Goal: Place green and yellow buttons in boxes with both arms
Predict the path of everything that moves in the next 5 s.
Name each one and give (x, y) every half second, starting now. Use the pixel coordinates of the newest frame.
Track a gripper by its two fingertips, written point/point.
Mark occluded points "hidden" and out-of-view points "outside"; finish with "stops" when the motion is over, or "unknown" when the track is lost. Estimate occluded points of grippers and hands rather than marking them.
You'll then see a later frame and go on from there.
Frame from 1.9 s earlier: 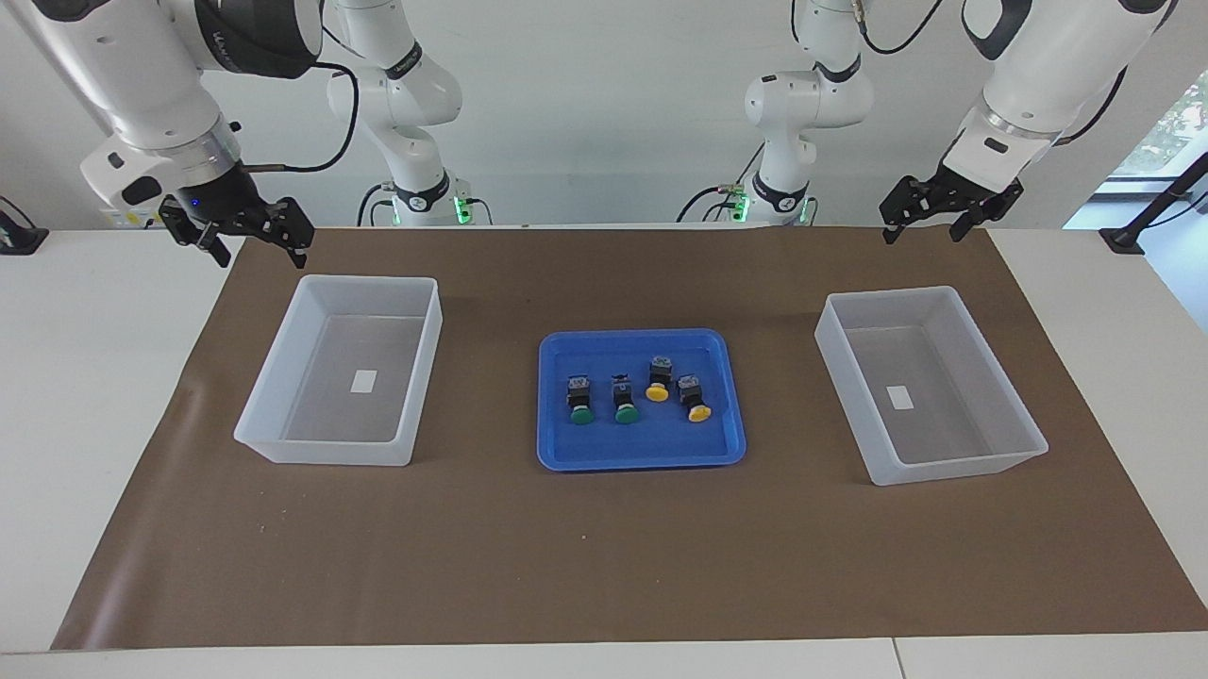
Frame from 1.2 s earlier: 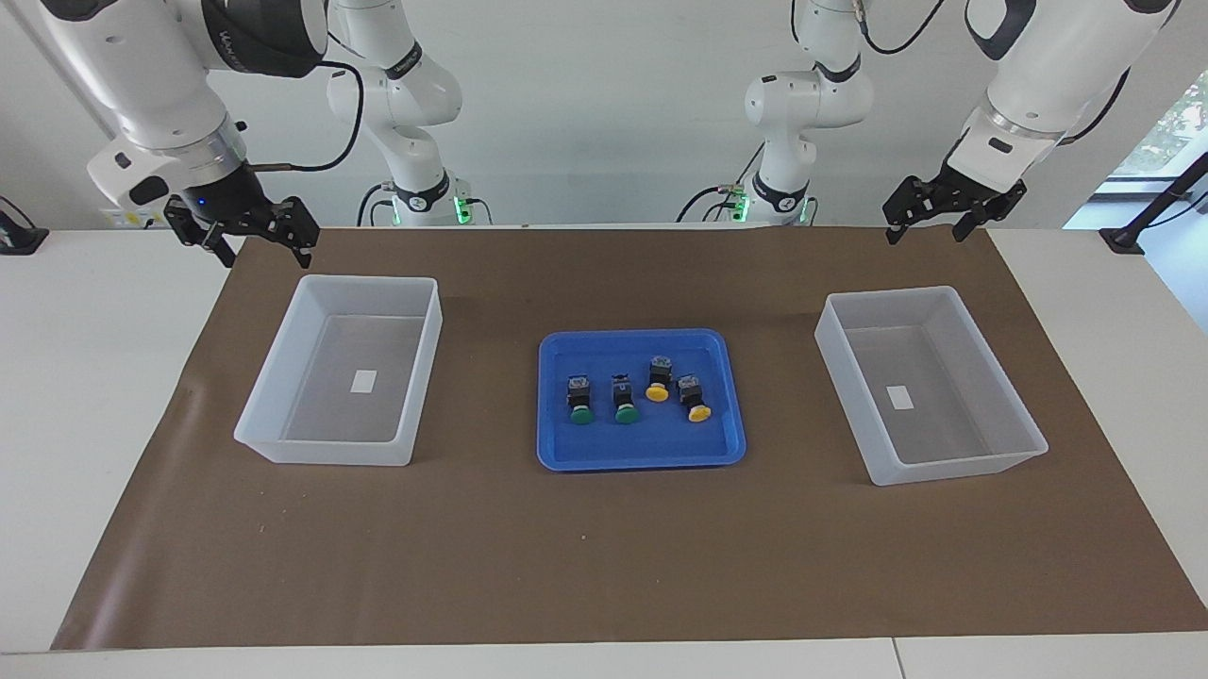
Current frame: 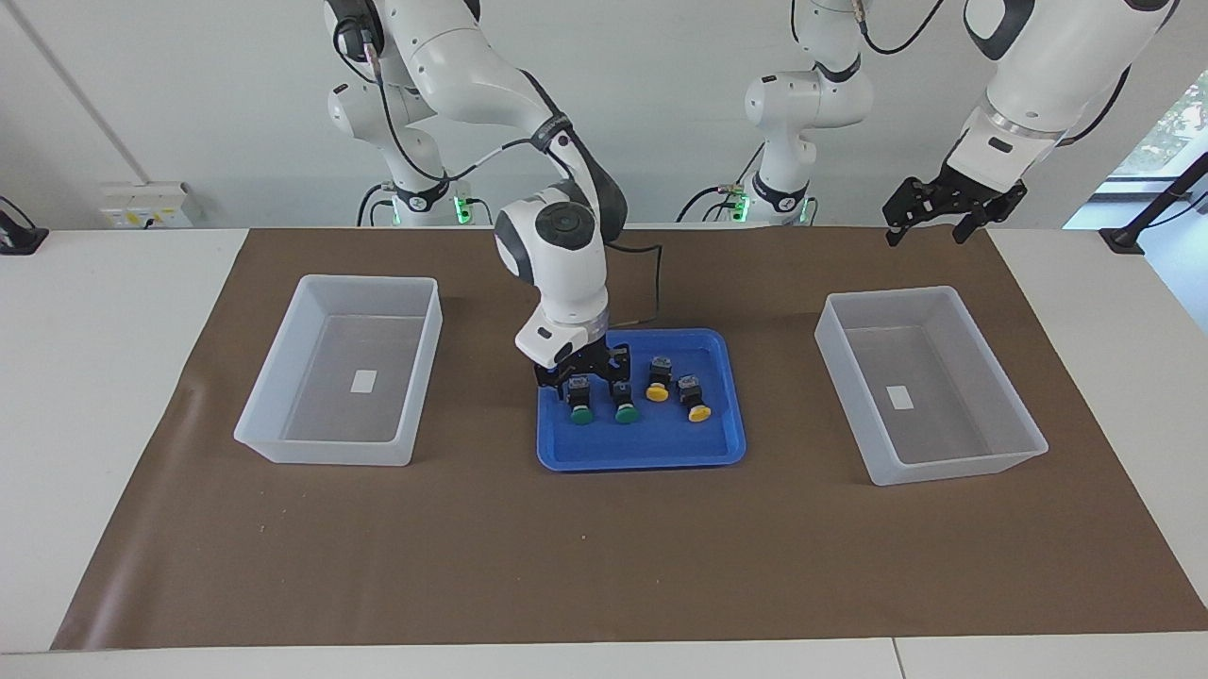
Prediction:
green push button: (579, 400) (579, 400) (579, 399) (556, 382) (398, 373) (341, 369) (337, 371) (341, 376) stops
yellow push button: (659, 379) (659, 379) (659, 379) (659, 379) (659, 379) (659, 379) (659, 379) (659, 379) (658, 379) (659, 372) (742, 343)
robot's left gripper: (896, 240)/(958, 237) (908, 247)/(969, 243) (909, 250)/(970, 246) (832, 282)/(893, 282) (705, 324)/(760, 324) (643, 362)/(694, 364) (631, 367)/(676, 369) (634, 368)/(675, 370) (638, 368)/(671, 369) (644, 370)/(665, 370) (686, 315)/(709, 314)
robot's right gripper: (562, 397)/(609, 394) (559, 402)/(598, 400) (567, 402)/(588, 401) (539, 376)/(563, 377) (359, 361)/(385, 362) (330, 364)/(352, 366) (327, 368)/(348, 371) (308, 368)/(355, 371) (303, 361)/(360, 358) (338, 359)/(397, 350) (395, 353)/(454, 343)

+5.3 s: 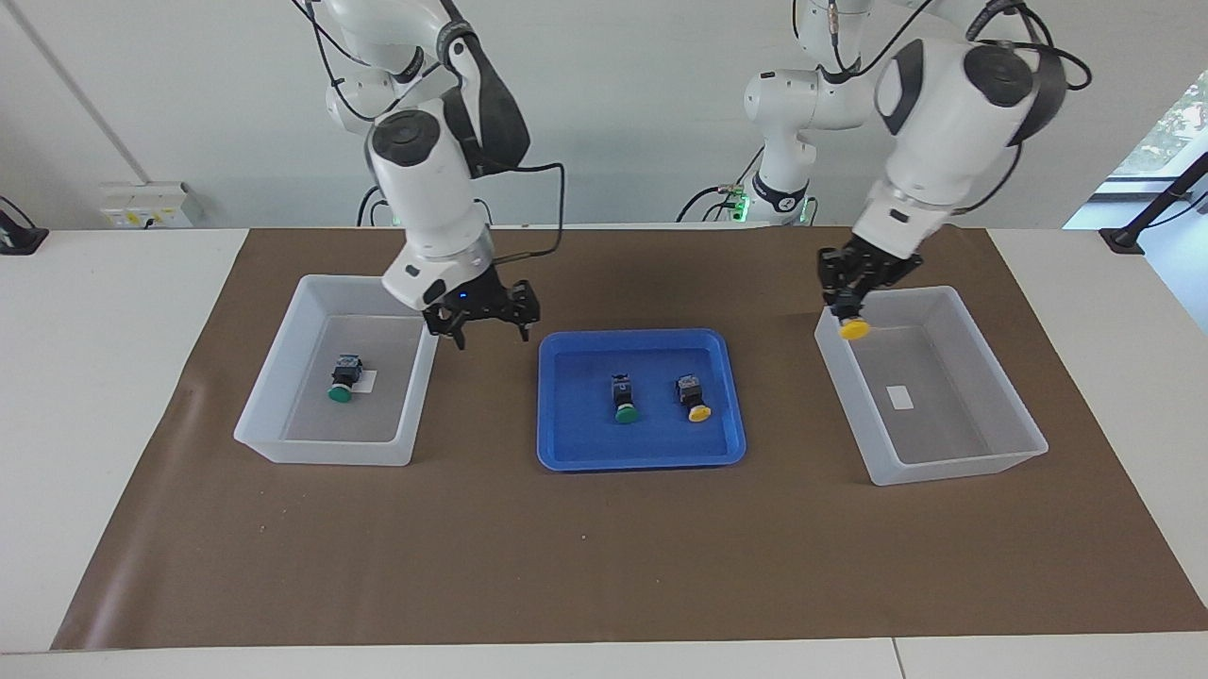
green push button: (623, 398) (623, 398) (623, 398) (623, 398) (591, 391) (452, 359) (377, 354) (377, 377) stops
yellow push button: (849, 317) (947, 338) (905, 361) (864, 373) stops
robot's left gripper: (820, 300)/(845, 298) (917, 336)/(937, 333) (864, 357)/(883, 355) (850, 364)/(869, 363) (847, 363)/(883, 360) (884, 320)/(941, 321) (729, 341)/(784, 336) (681, 393)/(729, 384) (666, 400)/(713, 390) (670, 404)/(717, 394) (677, 404)/(699, 399)
robot's right gripper: (458, 347)/(516, 339) (601, 366)/(653, 356) (599, 391)/(643, 383) (602, 391)/(637, 386) (601, 376)/(619, 375) (419, 333)/(440, 332) (351, 348)/(370, 346) (372, 366)/(390, 364) (361, 366)/(393, 362) (286, 317)/(351, 310) (252, 272)/(321, 266)

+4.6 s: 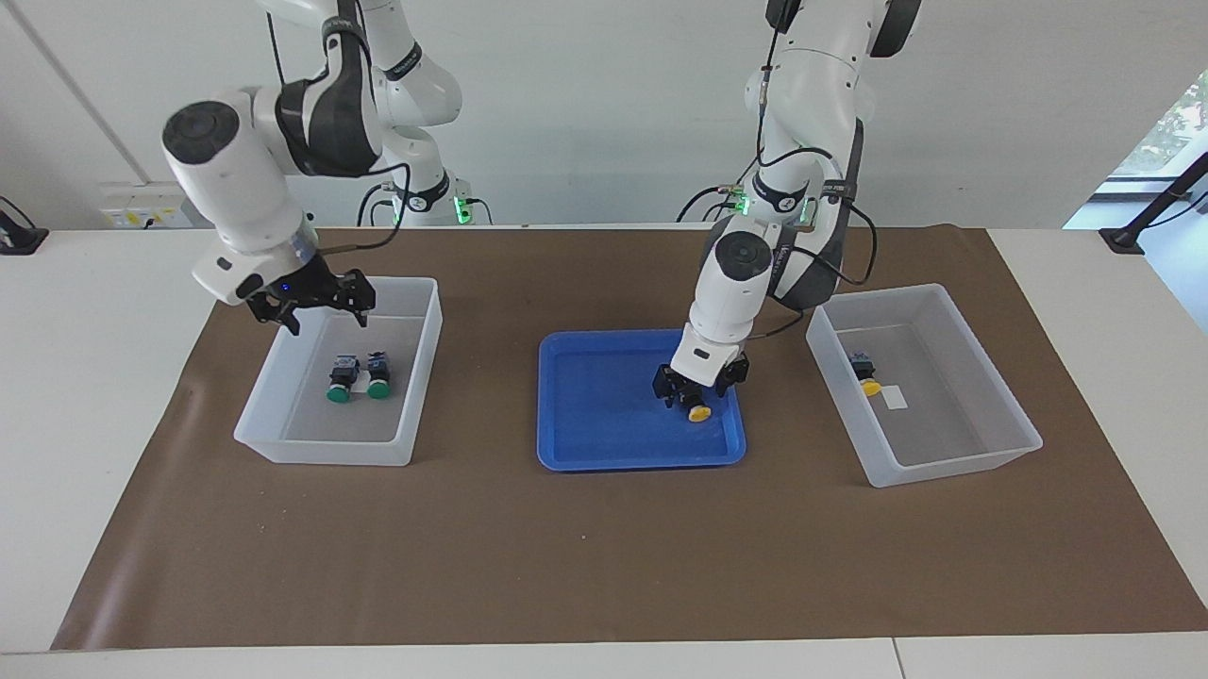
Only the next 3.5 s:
yellow push button: (693, 398) (691, 397) (761, 360) (907, 332) (961, 359) (926, 374) (908, 379) (908, 379)
robot's left gripper: (672, 405)/(715, 396) (678, 403)/(697, 399) (707, 367)/(729, 361) (941, 319)/(965, 315) (938, 368)/(959, 365) (899, 380)/(919, 379) (892, 382)/(925, 379) (935, 336)/(993, 335)
robot's right gripper: (264, 293)/(333, 286) (248, 270)/(317, 265) (235, 264)/(304, 261) (234, 264)/(303, 261) (230, 264)/(299, 261) stops

